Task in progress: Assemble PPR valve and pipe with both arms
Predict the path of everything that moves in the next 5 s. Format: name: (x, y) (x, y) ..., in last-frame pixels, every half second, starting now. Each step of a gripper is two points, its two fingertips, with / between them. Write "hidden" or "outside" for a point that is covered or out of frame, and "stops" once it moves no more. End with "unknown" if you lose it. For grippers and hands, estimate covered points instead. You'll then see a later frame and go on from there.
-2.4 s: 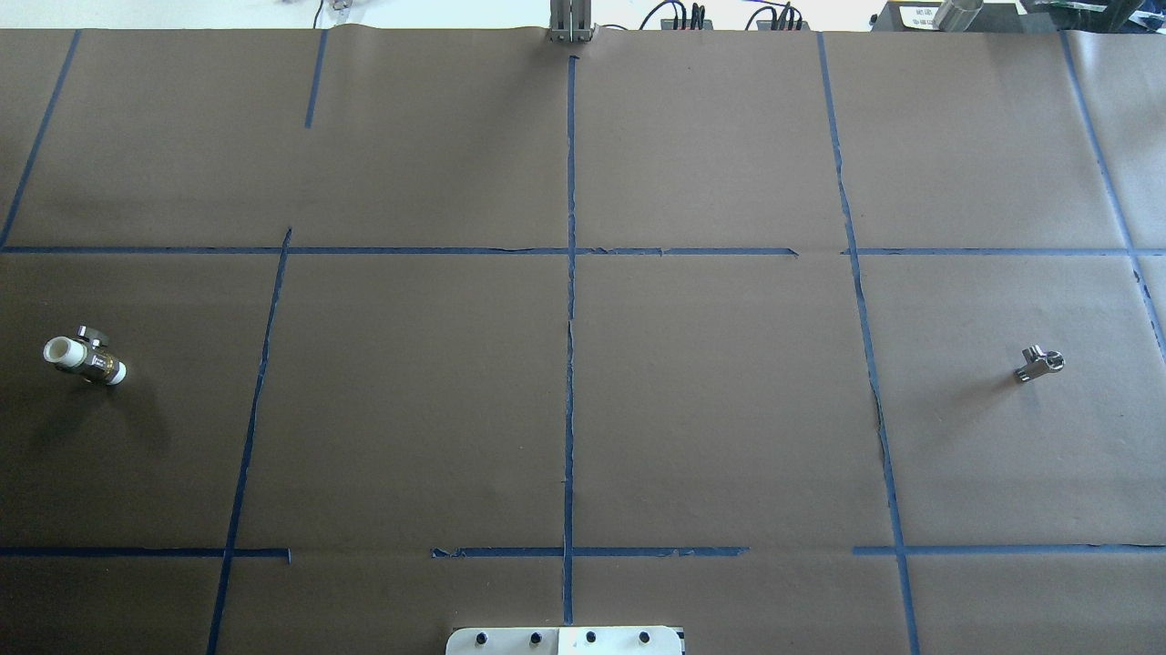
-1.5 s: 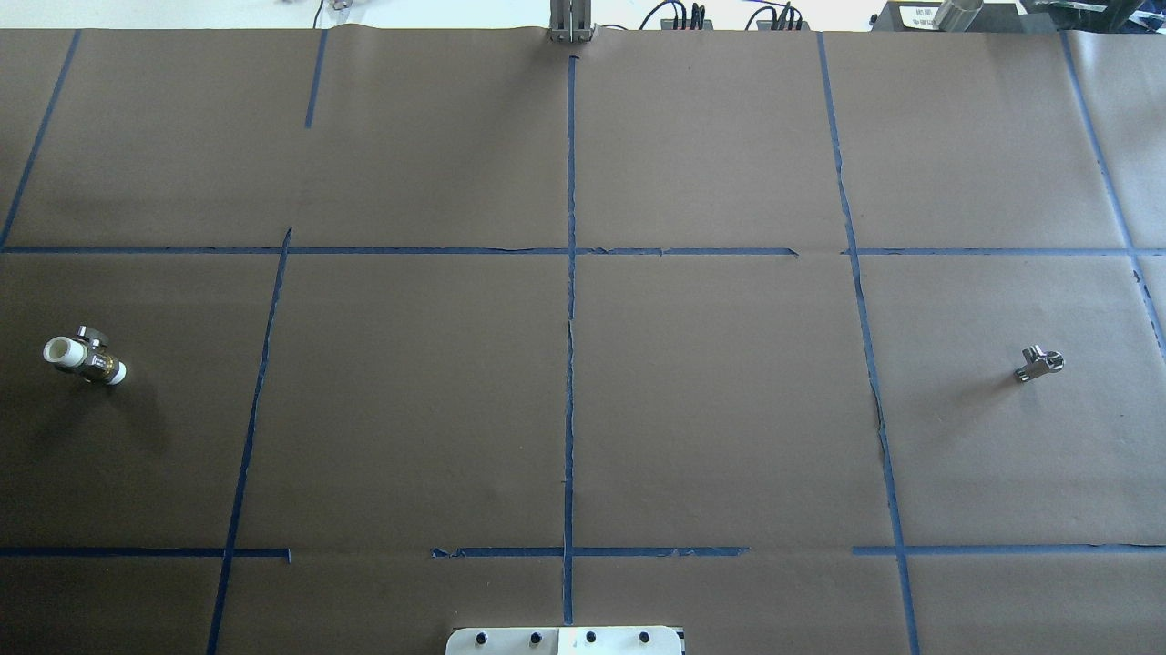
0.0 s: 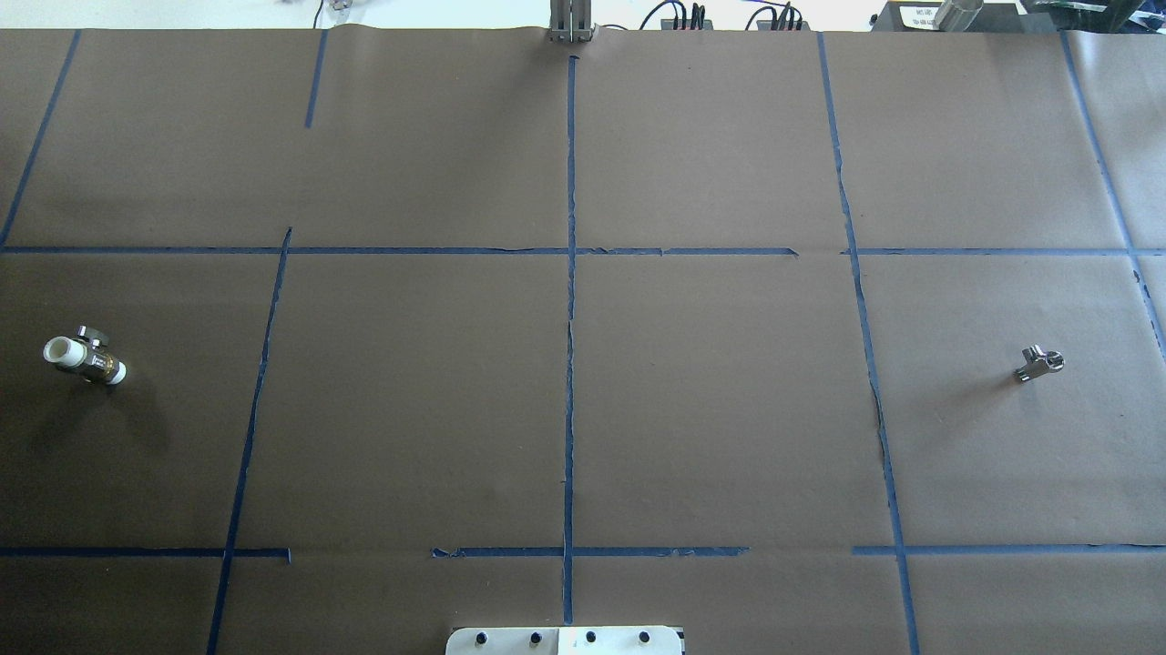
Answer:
white PPR valve with metal body: (84, 358) (84, 358) (84, 358) (84, 358) (92, 353) (116, 336) (194, 337) (385, 370) (491, 375) (526, 357) (562, 338)
robot's left gripper: outside (1, 351)/(74, 345) (23, 361)/(95, 358) (35, 369)/(97, 366) (64, 365)/(94, 364) (85, 349)/(112, 347) (154, 330)/(181, 327) (357, 383)/(384, 377) (504, 375)/(532, 366) (556, 346)/(582, 337) (555, 344)/(581, 335)

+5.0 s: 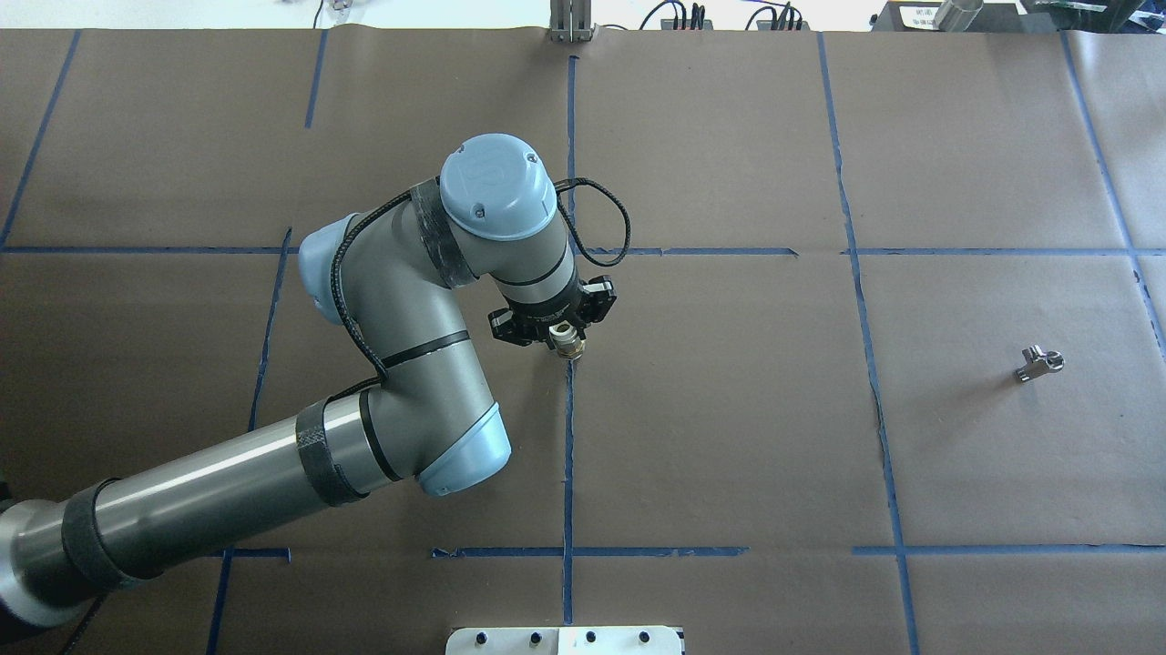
small chrome pipe fitting: (1038, 364) (1038, 364) (1038, 364) (1038, 364) (1038, 364) (1038, 364) (1038, 364) (1038, 364) (1020, 345) (851, 332) (672, 319)
robot's left gripper: (556, 344)/(581, 336) (557, 348)/(583, 339) (547, 350)/(594, 335) (542, 351)/(608, 328) (514, 358)/(583, 334) (502, 362)/(570, 337) (501, 359)/(570, 334) (501, 359)/(570, 334) (497, 358)/(566, 332) (453, 371)/(522, 346) (422, 383)/(491, 358)
robot's right gripper: outside outside outside outside (1106, 327)/outside (1035, 352)/(1099, 353) (1019, 371)/(1080, 370) (1024, 373)/(1068, 372) (1015, 357)/(1033, 357) (890, 325)/(910, 330) (670, 321)/(691, 332)

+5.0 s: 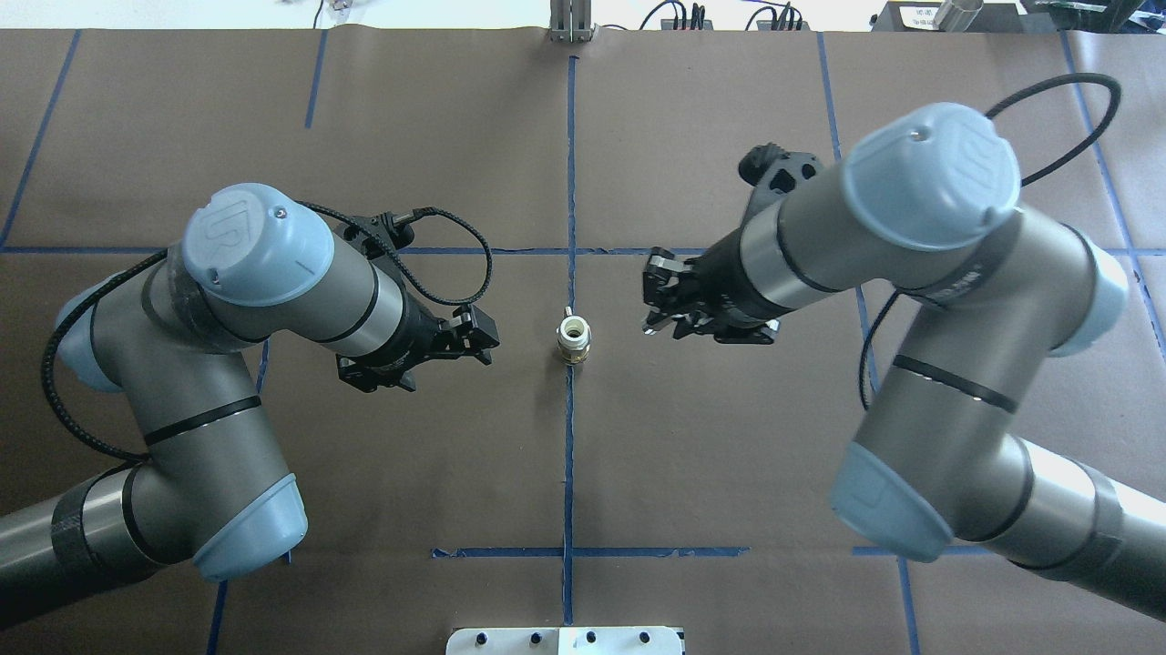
small chrome pipe fitting: (658, 318) (582, 318) stops
robot's left gripper: (420, 384)/(489, 359) (405, 396)/(475, 371) (403, 401)/(473, 377) (407, 406)/(476, 384) (407, 406)/(476, 383) (408, 406)/(477, 383) (408, 406)/(477, 383) (408, 406)/(477, 383) (408, 406)/(477, 383) (408, 404)/(478, 381) (371, 391)/(442, 373)
robot's right gripper: (658, 319)/(679, 330) (574, 314)/(594, 326) (566, 323)/(585, 335) (564, 320)/(583, 332) (565, 320)/(584, 331) (561, 321)/(580, 332) (562, 322)/(582, 334) (563, 323)/(583, 334) (558, 319)/(591, 338) (557, 301)/(612, 333) (688, 279)/(761, 315)

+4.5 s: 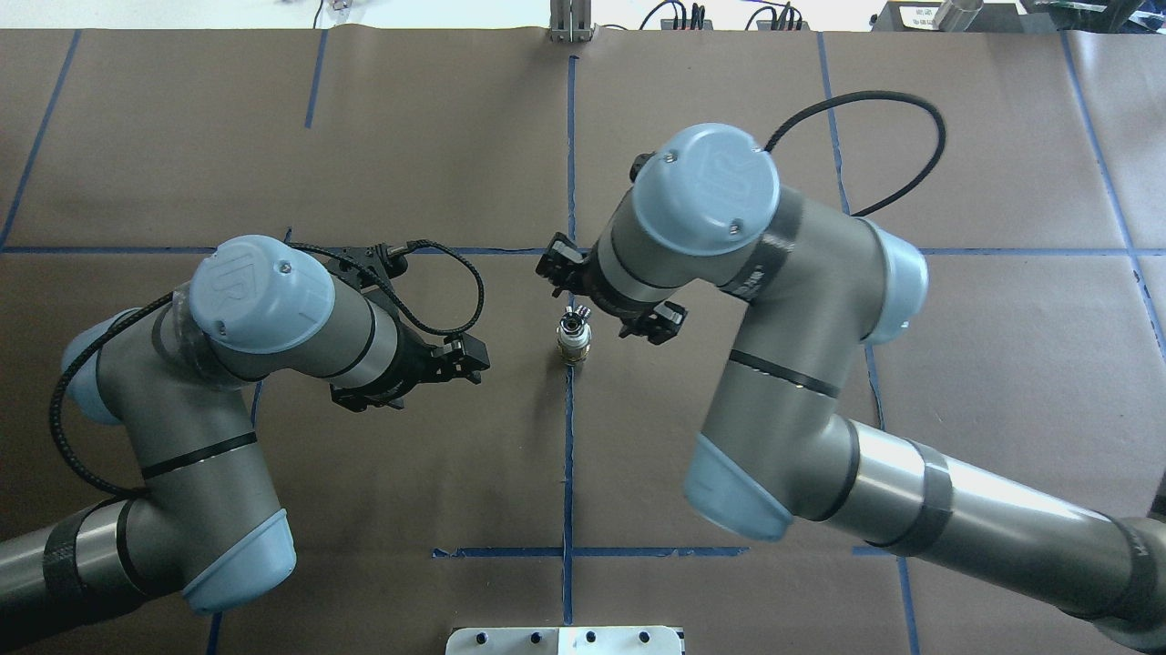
robot's left gripper: (407, 404)/(477, 380) (365, 389)/(436, 373) (241, 349)/(313, 355) (90, 302)/(161, 323) outside outside outside outside outside outside outside
robot's right gripper: (563, 297)/(619, 332) (701, 279)/(774, 314) (908, 270)/(985, 282) (1112, 273)/outside outside outside outside outside outside stops

